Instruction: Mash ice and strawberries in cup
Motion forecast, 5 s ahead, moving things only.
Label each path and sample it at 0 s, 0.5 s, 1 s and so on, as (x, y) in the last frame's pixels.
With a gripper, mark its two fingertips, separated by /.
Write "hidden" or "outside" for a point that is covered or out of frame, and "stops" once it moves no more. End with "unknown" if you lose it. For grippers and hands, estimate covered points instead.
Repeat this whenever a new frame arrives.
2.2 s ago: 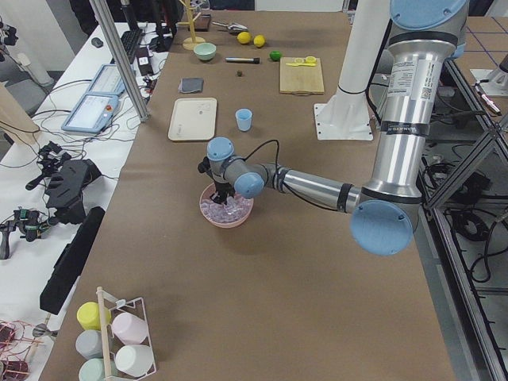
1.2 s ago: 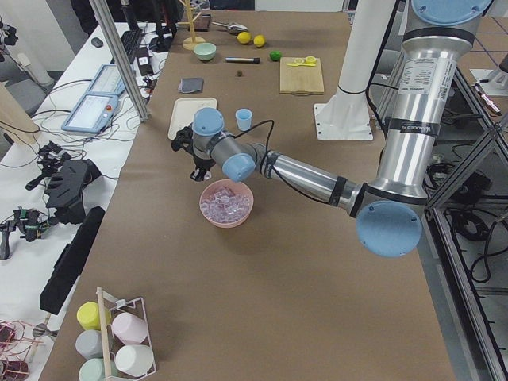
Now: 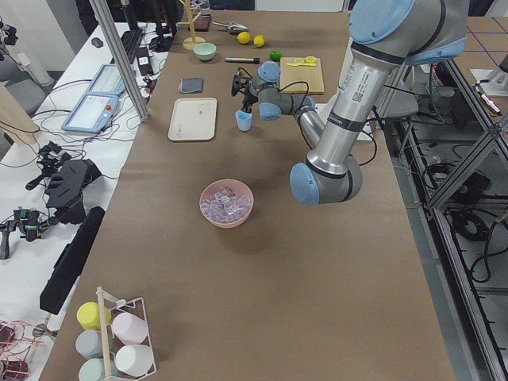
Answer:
robot's left gripper: (242, 110)/(243, 104) (242, 111)/(243, 105) (242, 111)/(243, 106) (240, 113)/(242, 103) (236, 112)/(238, 99) (223, 107)/(227, 90) (208, 123)/(214, 105) (202, 140)/(209, 121) (202, 144)/(208, 125) stops
robot's right gripper: outside outside outside outside outside outside (238, 14)/(235, 8) (238, 42)/(235, 35) (242, 61)/(239, 54) (242, 71)/(238, 63) (243, 74)/(239, 66)

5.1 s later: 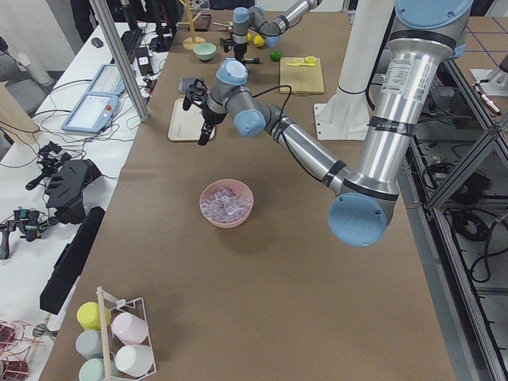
small strawberry: hidden hidden hidden hidden (240, 85) (244, 98) (246, 106) (245, 110) hidden hidden hidden
robot's left gripper: (200, 144)/(207, 126) (200, 144)/(207, 126) (200, 146)/(207, 127) (197, 154)/(203, 135) (195, 156)/(201, 137) (195, 158)/(201, 139) (195, 159)/(200, 140) (195, 160)/(200, 141) (193, 155)/(199, 137) (193, 151)/(199, 132) (193, 149)/(199, 130)
robot's right gripper: (243, 74)/(239, 66) (239, 73)/(238, 70) (224, 66)/(223, 63) (224, 79)/(223, 77) (239, 96)/(237, 94) (245, 105)/(243, 103) (244, 111)/(242, 108) (245, 112)/(241, 105) (235, 85)/(232, 77) (227, 49)/(226, 40) (231, 47)/(231, 39)

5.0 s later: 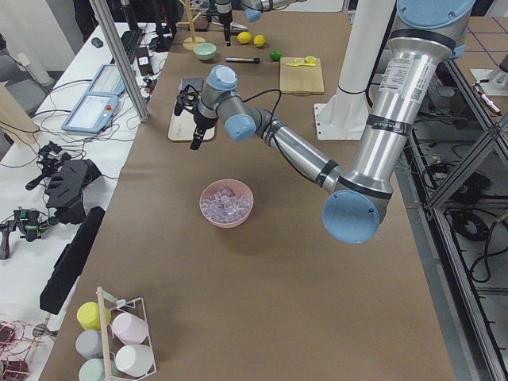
metal muddler with black tip: (242, 60) (242, 60) (242, 60) (242, 60) (242, 60) (237, 57) (224, 49) (215, 45) (218, 53) (222, 62) (224, 70)
robot's left gripper: (193, 149)/(199, 130) (192, 148)/(199, 129) (191, 147)/(199, 129) (191, 146)/(199, 128) (190, 146)/(199, 128) (190, 145)/(199, 128) (189, 146)/(197, 128) (188, 151)/(196, 133) (197, 174)/(202, 154) (209, 209)/(209, 186) (221, 230)/(216, 207)
robot's right gripper: (231, 46)/(231, 38) (232, 56)/(233, 49) (234, 60)/(235, 52) (235, 62)/(236, 54) (236, 63)/(237, 57) (234, 62)/(234, 59) (217, 51)/(217, 48) (203, 38)/(203, 36) (201, 36)/(200, 35) (211, 54)/(208, 53) (221, 64)/(217, 63)

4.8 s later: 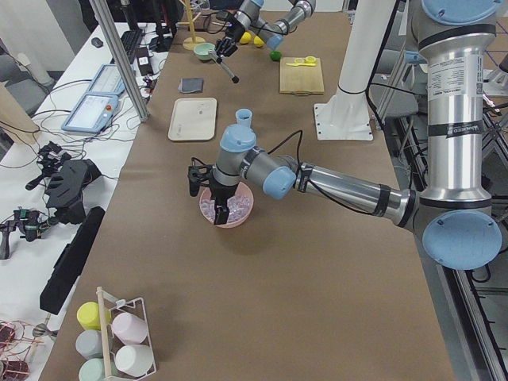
metal muddler with black tip: (224, 67) (225, 75) (227, 84) (230, 87) (234, 91) (236, 94) stops
robot's left gripper: (218, 226)/(215, 203) (223, 236)/(217, 213) (224, 241)/(217, 219) (225, 244)/(218, 221) (225, 246)/(218, 223) stops
robot's right gripper: (218, 63)/(215, 62) (223, 63)/(219, 62) (221, 78)/(218, 77) (225, 81)/(221, 80) (227, 82)/(223, 80) (232, 87)/(229, 85) (233, 89)/(230, 87) (236, 93)/(233, 91) (237, 93)/(233, 91) (230, 85)/(226, 84) (226, 83)/(223, 81)

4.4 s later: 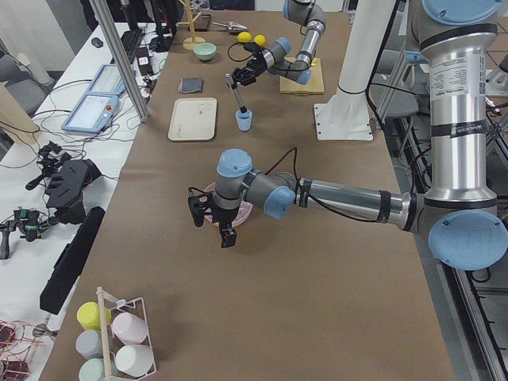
metal muddler with black tip: (236, 94) (236, 96) (236, 98) (236, 100) (232, 93) (228, 85) (216, 74) (202, 62) (215, 59) (228, 56) (237, 55)
robot's left gripper: (224, 246)/(216, 224) (223, 247)/(214, 224) (223, 248)/(214, 226) (221, 249)/(213, 227) (221, 248)/(213, 226) (221, 247)/(212, 225) (219, 244)/(211, 222) (208, 230)/(207, 205) (200, 219)/(206, 196) (195, 213)/(205, 192) (189, 209)/(200, 189)
robot's right gripper: (231, 87)/(228, 85) (226, 83)/(223, 81) (226, 87)/(223, 85) (229, 93)/(226, 91) (231, 96)/(228, 93) (225, 86)/(222, 84) (212, 66)/(209, 64) (192, 54)/(191, 52) (204, 42)/(205, 41) (220, 45)/(221, 43) (232, 58)/(232, 56)

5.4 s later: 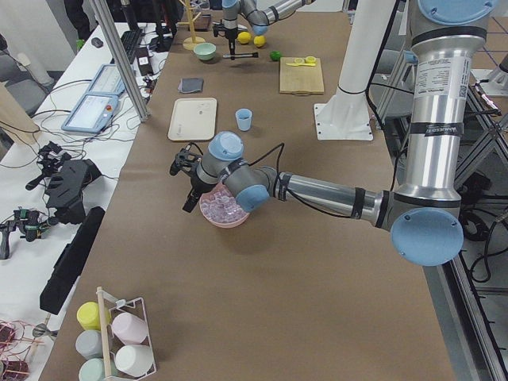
robot's left gripper: (186, 209)/(197, 188) (185, 206)/(196, 186) (185, 206)/(196, 185) (185, 210)/(199, 191) (184, 214)/(199, 196) (183, 232)/(197, 214) (185, 252)/(197, 229) (186, 269)/(198, 241) (208, 261)/(217, 232) stops
robot's right gripper: (235, 59)/(234, 57) (236, 62)/(236, 60) (236, 63)/(236, 58) (234, 51)/(234, 44) (244, 26)/(243, 20) (250, 2)/outside outside outside outside outside (254, 1)/outside

